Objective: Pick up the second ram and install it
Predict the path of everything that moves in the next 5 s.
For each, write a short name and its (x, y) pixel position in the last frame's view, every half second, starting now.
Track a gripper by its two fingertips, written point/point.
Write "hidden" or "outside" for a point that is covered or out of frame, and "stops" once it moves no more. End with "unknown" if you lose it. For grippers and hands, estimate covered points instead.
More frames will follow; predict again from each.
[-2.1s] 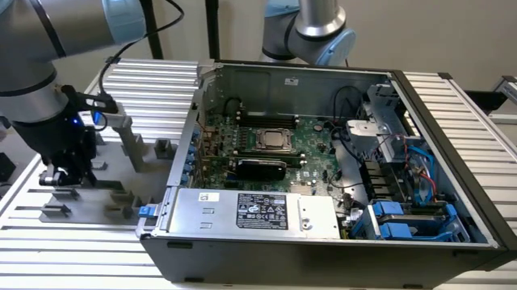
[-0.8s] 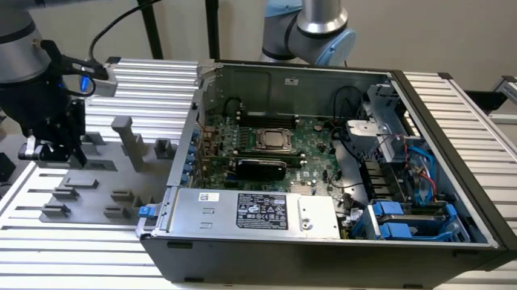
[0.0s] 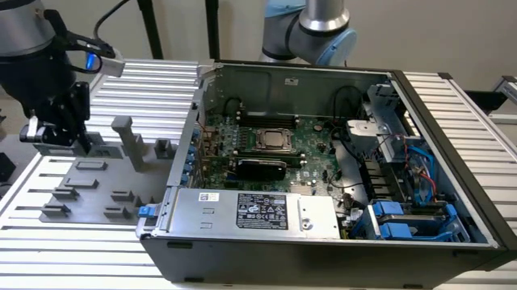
green RAM stick: (78, 151) (83, 139) (90, 128) (98, 119) (110, 113) (123, 108) (139, 106) (155, 106) (172, 106) (188, 105) (204, 105)
gripper: (85, 150)/(85, 150) (90, 139)/(90, 139) (95, 128)/(95, 128) (104, 119)/(104, 119) (115, 111)/(115, 111) (130, 108)/(130, 108) (146, 107)/(146, 107) (163, 107)/(163, 107) (179, 107)/(179, 107) (196, 106)/(196, 106) (211, 106)/(211, 106)

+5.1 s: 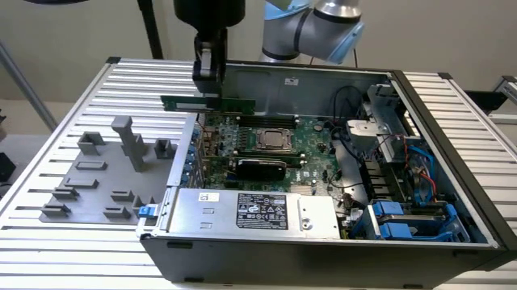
green RAM stick: (208, 105) (224, 105) (240, 106) (255, 107) (265, 107) (270, 105) (272, 103) (272, 102) (271, 100) (270, 102) (270, 105)
gripper: (215, 106)/(215, 106) (230, 106)/(230, 106) (246, 107)/(246, 107) (260, 108)/(260, 108) (271, 108)/(271, 108) (277, 106)/(277, 106) (278, 104)/(278, 104) (277, 103)/(277, 103) (276, 101)/(276, 101) (275, 102)/(275, 102) (275, 106)/(275, 106)

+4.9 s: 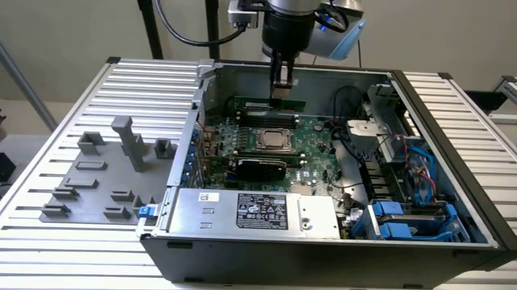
green RAM stick: (270, 104) (270, 107) (270, 112) (271, 115) (271, 121) (271, 124) (271, 129) (271, 132) (271, 135) (271, 139) (271, 143)
gripper: (275, 105)/(275, 105) (274, 109)/(274, 109) (275, 112)/(275, 112) (276, 116)/(276, 116) (276, 120)/(276, 120) (276, 125)/(276, 125) (275, 128)/(275, 128) (275, 132)/(275, 132) (275, 135)/(275, 135) (275, 138)/(275, 138) (275, 142)/(275, 142)

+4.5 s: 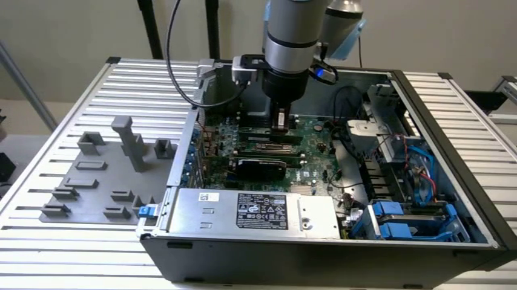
green RAM stick: (271, 139) (271, 143) (271, 146) (271, 147) (271, 148) stops
gripper: (275, 138)/(275, 138) (275, 142)/(275, 142) (276, 145)/(276, 145) (276, 147)/(276, 147) stops

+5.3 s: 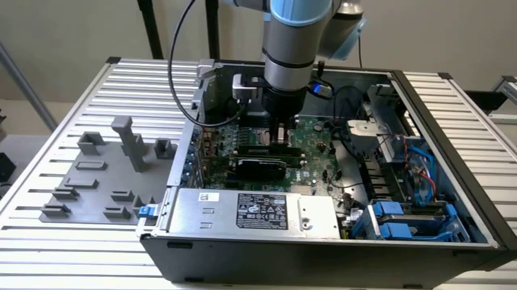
gripper: (274, 151)/(274, 151) (274, 151)/(274, 151) (274, 133)/(275, 163) (274, 130)/(276, 160) (273, 127)/(275, 157) (272, 145)/(272, 145) stops

